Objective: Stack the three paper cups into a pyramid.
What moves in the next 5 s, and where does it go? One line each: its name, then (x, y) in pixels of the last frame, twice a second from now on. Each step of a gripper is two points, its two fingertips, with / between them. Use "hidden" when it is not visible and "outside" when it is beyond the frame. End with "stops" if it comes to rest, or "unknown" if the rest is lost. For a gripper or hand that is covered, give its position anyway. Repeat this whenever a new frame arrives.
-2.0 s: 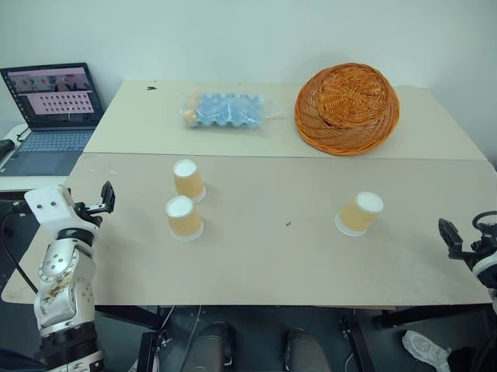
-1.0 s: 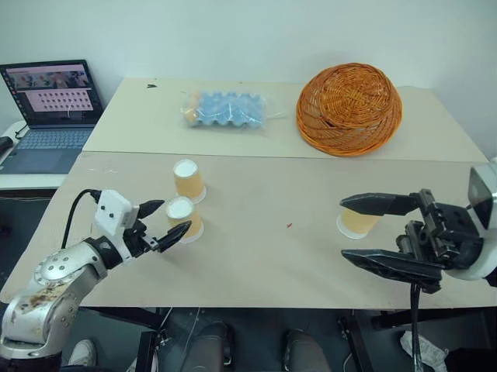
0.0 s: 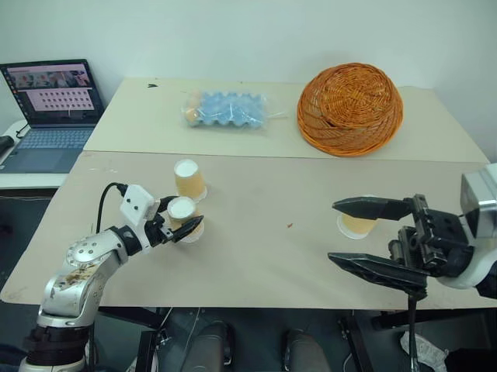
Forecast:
yellow paper cup: (185, 219) (214, 213) (265, 205) (288, 212) (310, 220) (307, 221) (302, 223) stops
yellow paper cup: (189, 181) (191, 181) (196, 181) (196, 181) (196, 181) (196, 181) (196, 181) (199, 179) (198, 177) (202, 176) (202, 175)
left gripper: (203, 215)/(179, 196) (229, 208)/(207, 190) (280, 204)/(260, 181) (303, 216)/(286, 188) (326, 227)/(312, 196) (291, 197)/(270, 171) (249, 159)/(218, 140) (211, 178)/(179, 176) (209, 173)/(178, 171) (223, 163)/(192, 160) (214, 161)/(189, 159)
right gripper: (328, 254)/(332, 206) (327, 249)/(335, 204) (328, 244)/(340, 202) (329, 241)/(344, 201) (329, 239)/(347, 201) (330, 237)/(347, 198) (332, 234)/(346, 195) stops

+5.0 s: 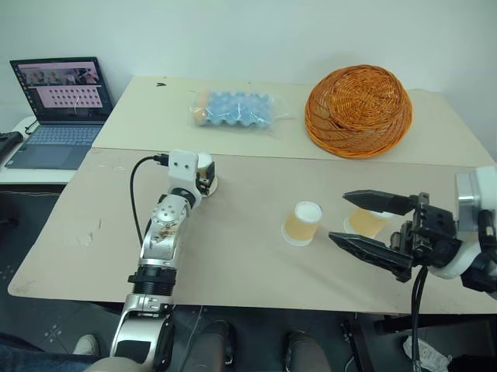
yellow paper cup: (202, 175) (258, 212) (249, 216) (263, 219) (267, 219) stops
left gripper: (214, 161)/(189, 159) (273, 211)/(256, 188) (264, 217)/(251, 193) (277, 221)/(264, 197) (282, 222)/(270, 197) (285, 225)/(273, 199) (280, 238)/(267, 206) (263, 243)/(251, 214) (246, 243)/(231, 218) (262, 239)/(245, 213) (264, 237)/(248, 212)
right gripper: (328, 233)/(342, 196) (328, 233)/(342, 196) (330, 237)/(348, 200) (333, 236)/(352, 199) (333, 236)/(352, 199) (333, 236)/(352, 199) (333, 235)/(352, 198) (335, 234)/(354, 197) (344, 228)/(366, 195) (350, 220)/(374, 188) (351, 219)/(375, 187)

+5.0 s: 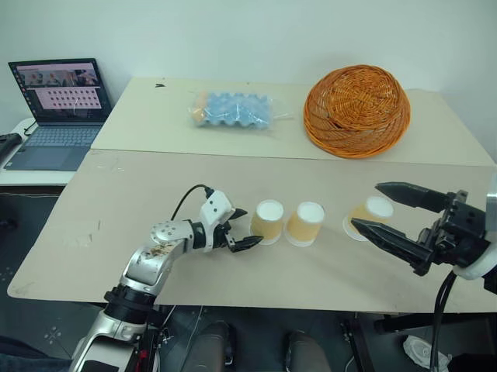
yellow paper cup: (304, 224) (304, 224) (304, 224) (297, 223) (297, 223) (297, 223) (297, 223) (297, 223) (297, 223) (297, 223) (294, 219)
yellow paper cup: (367, 219) (367, 219) (367, 219) (360, 216) (360, 216) (361, 212) (361, 209) (363, 198) (311, 162) (291, 199) (289, 197)
left gripper: (264, 237)/(248, 212) (237, 246)/(221, 219) (200, 153)/(165, 152) (259, 213)/(238, 181) (255, 212)/(238, 177) (254, 215)/(238, 180) (253, 216)/(236, 181) (254, 218)/(238, 183) (256, 222)/(240, 187) stops
right gripper: (351, 219)/(375, 187) (356, 222)/(378, 189) (388, 228)/(421, 219) (374, 227)/(405, 219) (359, 224)/(388, 215) (351, 208)/(379, 201) (347, 203)/(374, 196) (352, 191)/(377, 186) (300, 167)/(330, 143) (285, 205)/(304, 179) (280, 209)/(300, 173)

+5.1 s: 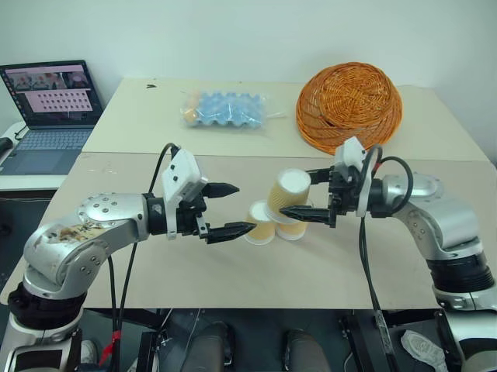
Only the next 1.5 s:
left gripper: (257, 225)/(240, 189) (257, 225)/(240, 190) (249, 220)/(230, 188) (237, 211)/(214, 183)
right gripper: (279, 210)/(299, 172) (283, 212)/(303, 175) (320, 219)/(335, 187) (366, 229)/(377, 202)

